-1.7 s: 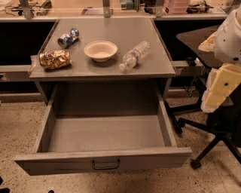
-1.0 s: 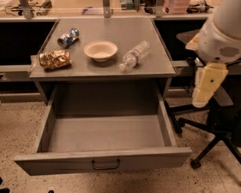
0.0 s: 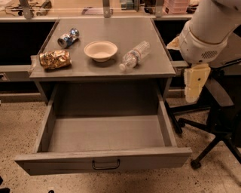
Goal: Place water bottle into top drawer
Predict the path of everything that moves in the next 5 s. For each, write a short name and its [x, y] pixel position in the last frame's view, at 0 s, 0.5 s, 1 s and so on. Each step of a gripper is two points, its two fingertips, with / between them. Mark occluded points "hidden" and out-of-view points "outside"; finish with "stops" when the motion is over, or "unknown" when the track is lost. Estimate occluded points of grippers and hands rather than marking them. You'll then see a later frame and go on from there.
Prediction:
clear plastic water bottle: [136, 55] [136, 55] [136, 55] [136, 55] [136, 55] [136, 55] [136, 55] [140, 56] [142, 56] [143, 56] [138, 60]
robot gripper: [167, 47]/[191, 101] [155, 36]/[187, 85] [139, 23]/[178, 67] [137, 25]/[179, 62] [131, 31]/[171, 62] [124, 40]/[158, 66] [116, 49]/[145, 69] [124, 60]/[136, 71] [126, 58]/[136, 70] [126, 57]/[135, 69] [121, 61]/[128, 71]

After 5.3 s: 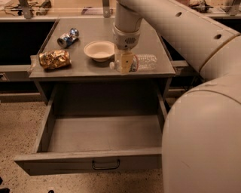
clear plastic water bottle: [135, 63] [123, 71] [124, 74] [123, 79] [131, 82] [125, 85] [115, 94] [111, 103] [111, 109] [113, 113] [113, 116]
robot gripper: [118, 63]/[124, 73] [106, 70]/[109, 82] [107, 70]/[110, 84] [105, 73]/[109, 88] [114, 72]/[117, 88] [108, 75]/[111, 91] [96, 83]/[98, 100] [92, 93]/[93, 108] [93, 101]/[93, 115] [96, 105]/[95, 117] [96, 110]/[96, 121]

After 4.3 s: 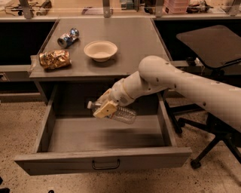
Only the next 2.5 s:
clear plastic water bottle: [113, 112] [113, 115] [113, 119] [114, 121] [114, 120] [114, 119]
robot gripper: [95, 104]/[95, 116] [96, 109]/[96, 120] [97, 114]/[96, 124] [100, 113]/[97, 131] [102, 108]/[97, 135] [101, 107]/[96, 135]

